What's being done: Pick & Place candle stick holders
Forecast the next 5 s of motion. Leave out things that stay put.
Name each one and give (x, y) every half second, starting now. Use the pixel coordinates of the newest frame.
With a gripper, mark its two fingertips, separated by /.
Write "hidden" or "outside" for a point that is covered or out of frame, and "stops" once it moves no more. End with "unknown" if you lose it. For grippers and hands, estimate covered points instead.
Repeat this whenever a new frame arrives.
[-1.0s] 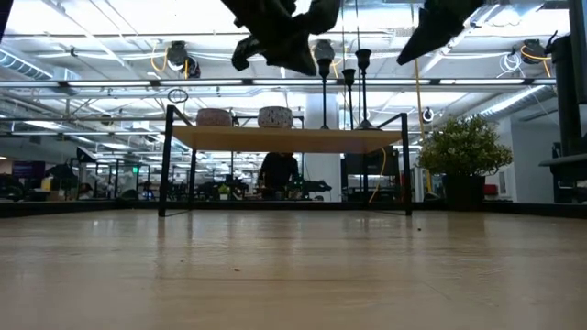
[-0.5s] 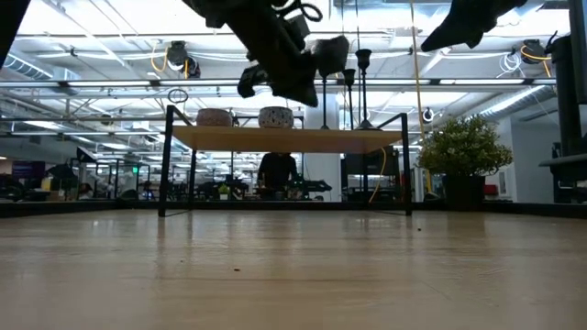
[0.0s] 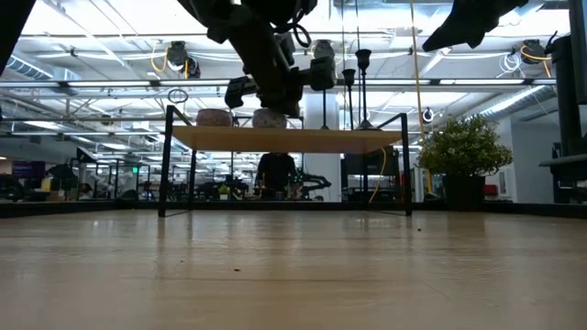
white speckled candle holder: (270, 121) (260, 123) (256, 124) (258, 124) (258, 124) (252, 125) stops
robot's left gripper: (299, 112)/(299, 112) (285, 112)/(285, 112) (294, 44)/(294, 44) (304, 90)/(304, 90) (293, 118)/(293, 118) (278, 127)/(278, 127) (273, 100)/(273, 100) (215, 64)/(215, 64) (171, 35)/(171, 35) (137, 5)/(137, 4) (149, 42)/(149, 40)
robot's right gripper: (424, 49)/(424, 49) (424, 50)/(424, 50) (424, 50)/(424, 50) (423, 49)/(423, 49) (423, 49)/(423, 49) (423, 48)/(423, 48) (423, 48)/(423, 48) (438, 48)/(438, 48) (458, 26)/(458, 26) (460, 48)/(460, 48) (469, 57)/(469, 57)

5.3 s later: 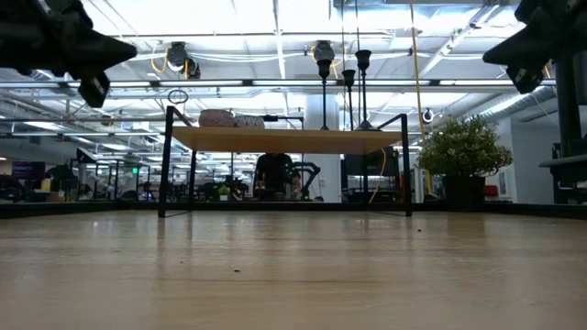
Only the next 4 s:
robot's left gripper: (138, 52)/(137, 50) (141, 86)/(141, 85) (143, 90)/(143, 89) stops
robot's right gripper: (483, 59)/(483, 59) (459, 82)/(459, 82) (454, 118)/(454, 118) (454, 118)/(454, 118) (448, 72)/(448, 72) stops

